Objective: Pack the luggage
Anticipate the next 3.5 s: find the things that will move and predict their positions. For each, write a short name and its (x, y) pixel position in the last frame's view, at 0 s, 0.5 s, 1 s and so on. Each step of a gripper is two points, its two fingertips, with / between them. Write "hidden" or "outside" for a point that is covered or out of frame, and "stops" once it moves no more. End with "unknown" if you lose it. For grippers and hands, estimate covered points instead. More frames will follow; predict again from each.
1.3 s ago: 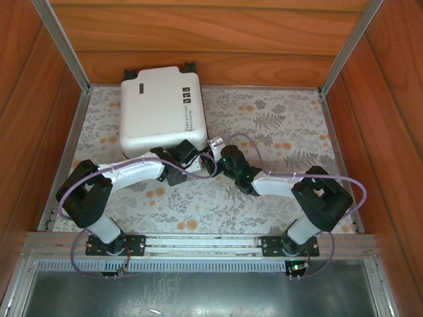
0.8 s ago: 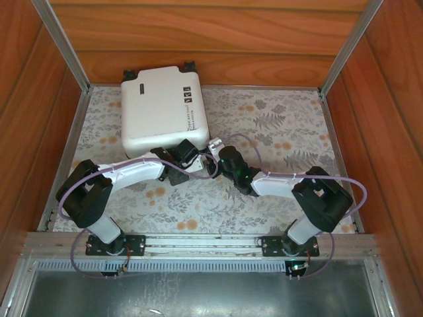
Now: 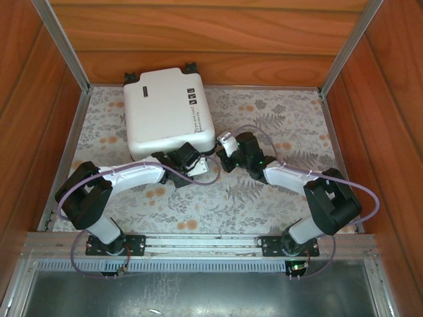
robot's left gripper: (187, 173)/(187, 175) (187, 174)/(187, 176) (186, 169)/(189, 179) (193, 140)/(203, 162) (65, 149)/(88, 136) (81, 168)/(102, 156) (100, 145)/(119, 140) (101, 144)/(124, 139)
robot's right gripper: (218, 153)/(218, 153) (220, 147)/(220, 147) (221, 143)/(228, 138) (237, 134)/(254, 128) (262, 133)/(286, 132) (267, 132)/(290, 131) (262, 139)/(283, 136) (268, 139)/(289, 139)

